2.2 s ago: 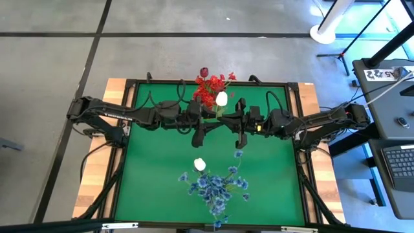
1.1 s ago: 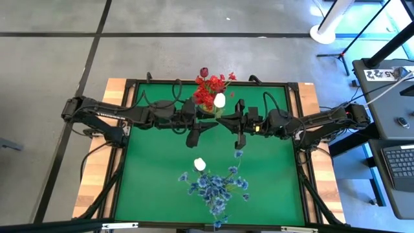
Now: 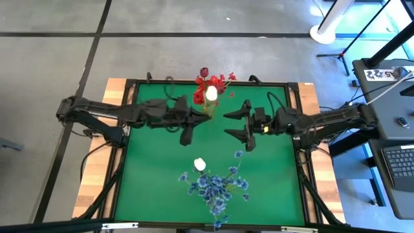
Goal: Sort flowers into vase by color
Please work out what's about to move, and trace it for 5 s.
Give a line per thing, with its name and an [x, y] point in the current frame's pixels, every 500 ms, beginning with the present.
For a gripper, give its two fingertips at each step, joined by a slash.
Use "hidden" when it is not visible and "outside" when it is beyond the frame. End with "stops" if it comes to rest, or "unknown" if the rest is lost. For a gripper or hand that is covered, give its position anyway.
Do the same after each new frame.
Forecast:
white tulip with green stem: [211, 107] [165, 137] [172, 170] [196, 180] [203, 183] [207, 184] [197, 193] [195, 195] stops
white tulip with green stem: [203, 171] [203, 171] [203, 171] [203, 171] [208, 171] [219, 172] [216, 170] stops
robot's left gripper: [211, 118]/[211, 118] [171, 142]/[171, 142] [174, 190]/[174, 190] [201, 186]/[201, 186] [204, 188]/[204, 188] [206, 187]/[206, 191] [199, 192]/[198, 206] [191, 191]/[190, 205] [170, 170]/[171, 183] [172, 139]/[173, 142] [170, 135]/[170, 135]
robot's right gripper: [223, 129]/[223, 116] [238, 126]/[240, 112] [239, 121]/[243, 107] [240, 121]/[244, 109] [240, 122]/[244, 110] [240, 121]/[244, 109] [240, 121]/[244, 109] [240, 121]/[244, 109] [243, 127]/[247, 114] [247, 142]/[249, 130] [258, 139]/[258, 139]

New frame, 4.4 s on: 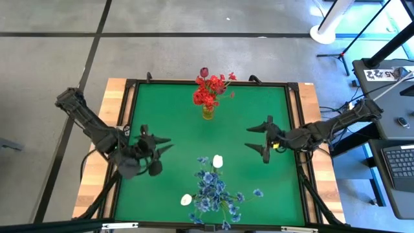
robot's left gripper: [172, 141]/[173, 146] [171, 136]/[171, 136] [171, 131]/[171, 131] [173, 119]/[173, 119] [173, 119]/[173, 119] [173, 119]/[173, 119] [165, 118]/[165, 118] [165, 122]/[165, 122] [166, 125]/[166, 125] stops
robot's right gripper: [244, 144]/[246, 130] [256, 140]/[256, 137] [267, 134]/[267, 134] [272, 128]/[272, 128] [263, 128]/[263, 128] [261, 125]/[261, 125] [261, 126]/[261, 126] [260, 126]/[260, 126] [259, 125]/[259, 125] stops

